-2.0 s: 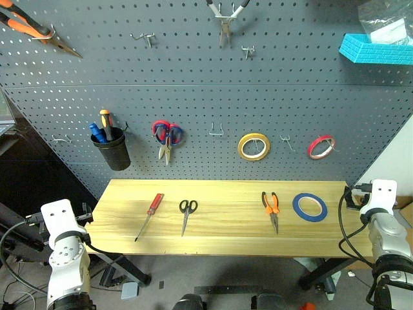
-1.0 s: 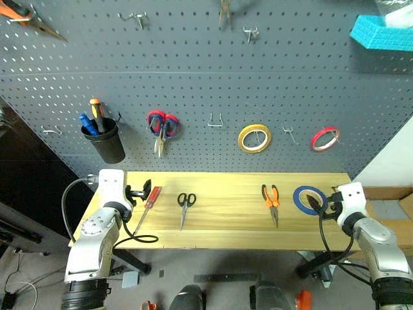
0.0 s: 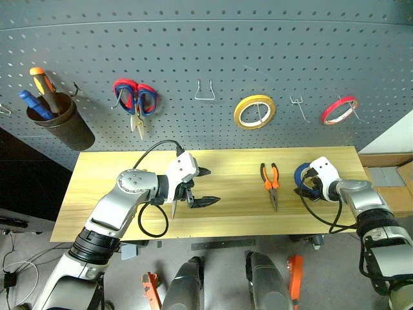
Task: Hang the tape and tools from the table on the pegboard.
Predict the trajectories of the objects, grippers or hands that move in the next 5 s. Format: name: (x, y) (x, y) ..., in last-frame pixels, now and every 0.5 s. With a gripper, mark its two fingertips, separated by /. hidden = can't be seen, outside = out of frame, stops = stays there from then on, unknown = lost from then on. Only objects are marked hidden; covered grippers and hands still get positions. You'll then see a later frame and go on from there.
blue tape roll: (310, 178) (313, 178) (331, 168) (318, 120) (299, 113) (293, 111) (287, 109) stops
orange and black pliers: (271, 185) (271, 184) (270, 183) (271, 182) (272, 182) (270, 181) (265, 180) (264, 179) (263, 178) (245, 136) (220, 77)
red-handled screwdriver: (136, 192) (136, 192) (134, 192) (134, 192) (136, 191) (133, 192) (128, 194) stops
left gripper: (211, 172)/(221, 198) (217, 173)/(226, 201) (220, 167)/(230, 195) (218, 151)/(232, 177) (215, 149)/(228, 174) (206, 158)/(217, 184) (201, 163)/(211, 189) (200, 165)/(210, 191) (192, 163)/(205, 187) (162, 161)/(178, 184) (147, 144)/(168, 165)
right gripper: (296, 191)/(313, 177) (305, 189)/(313, 184) (315, 184)/(322, 180) (293, 142)/(302, 135) (277, 140)/(292, 131) (265, 166)/(285, 161) (256, 179)/(277, 178) (256, 177)/(271, 176) (257, 178)/(269, 177) (238, 140)/(252, 138) (209, 77)/(230, 74)

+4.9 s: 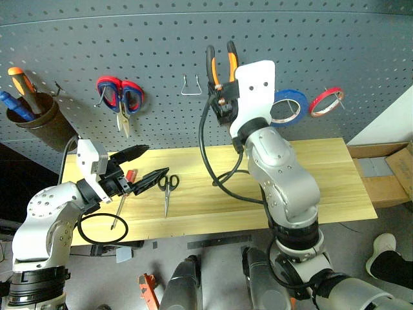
orange and black pliers: (223, 83) (208, 52) (196, 36) (175, 47) (190, 55) (199, 60) (202, 67) (204, 75) (205, 84) (202, 85) (199, 85)
red-handled screwdriver: (125, 195) (125, 194) (125, 194) (125, 194) (132, 191) (130, 192) (129, 192) (132, 190) (132, 190) (129, 192) (128, 192)
left gripper: (149, 147)/(169, 168) (140, 132)/(163, 151) (134, 119)/(158, 138) (133, 118)/(158, 137) (136, 118)/(161, 138) (133, 112)/(160, 131) (132, 109)/(159, 128) (132, 110)/(160, 129) (133, 113)/(161, 130) (138, 129)/(165, 142) (142, 180)/(172, 184)
right gripper: (212, 84)/(232, 81) (194, 50)/(219, 47) (179, 27)/(210, 25) (158, 40)/(192, 28) (176, 52)/(206, 42) (185, 55)/(214, 48) (188, 64)/(215, 57) (192, 73)/(217, 67) (189, 73)/(221, 64) (188, 48)/(233, 42) (194, 166)/(220, 146)

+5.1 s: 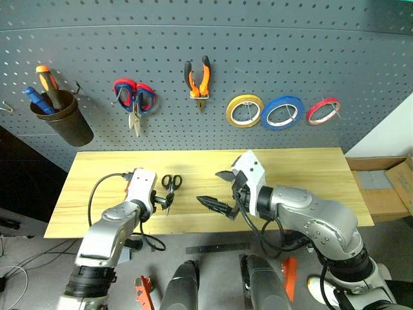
blue tape roll: (282, 113) (281, 113) (279, 113) (283, 113) (286, 113) (287, 113) (287, 114) (286, 113) (285, 110) (283, 104) (281, 103)
orange and black pliers: (199, 85) (197, 85) (196, 85) (198, 84) (201, 84) (202, 84) (202, 84) (202, 84) (199, 81) (192, 76) (189, 75)
small black scissors: (170, 191) (169, 191) (165, 191) (142, 162) (120, 133) (123, 121) (126, 114) (130, 113) (128, 109) (118, 106) (111, 107)
red-handled screwdriver: (128, 192) (127, 193) (127, 193) (128, 193) (129, 192) (130, 192) (130, 192) (130, 192) (128, 191) (125, 190) (121, 203)
left gripper: (143, 192)/(173, 194) (152, 194)/(178, 196) (159, 194)/(165, 194) (138, 166)/(144, 167) (117, 140)/(123, 140) (122, 127)/(128, 129) (120, 127)/(130, 128) (106, 157)/(133, 156) (105, 176)/(132, 175) (118, 177)/(140, 176) (117, 185)/(128, 184)
right gripper: (196, 197)/(216, 174) (197, 203)/(216, 178) (201, 202)/(219, 176) (208, 194)/(223, 166) (212, 187)/(226, 157) (211, 182)/(226, 153) (210, 178)/(225, 150) (205, 177)/(223, 152) (188, 192)/(208, 169) (173, 197)/(193, 174) (171, 181)/(190, 150)

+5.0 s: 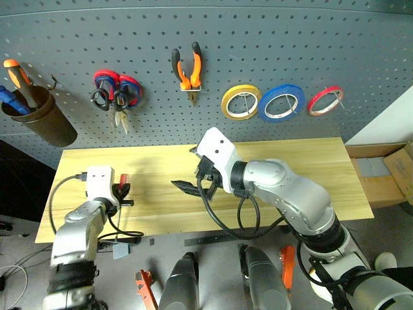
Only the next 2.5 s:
blue tape roll: (281, 103) (286, 108) (284, 113) (279, 116) (276, 117) (271, 128)
orange and black pliers: (189, 75) (200, 78) (200, 83) (197, 87) (194, 90) (195, 104)
small black scissors: (111, 107) (124, 105) (125, 107) (121, 112) (121, 116) (132, 127)
red-handled screwdriver: (121, 203) (87, 149) (47, 90) (21, 57) (61, 102) hidden
left gripper: (117, 185)/(128, 184) (79, 132)/(92, 130) (30, 57)/(41, 54) (2, 21)/(12, 17) (6, 61)/(49, 61) (90, 83)/(132, 93)
right gripper: (171, 181)/(190, 150) (169, 158)/(186, 119) (174, 147)/(192, 111) (175, 140)/(194, 105) (174, 141)/(193, 105) (213, 139)/(236, 108)

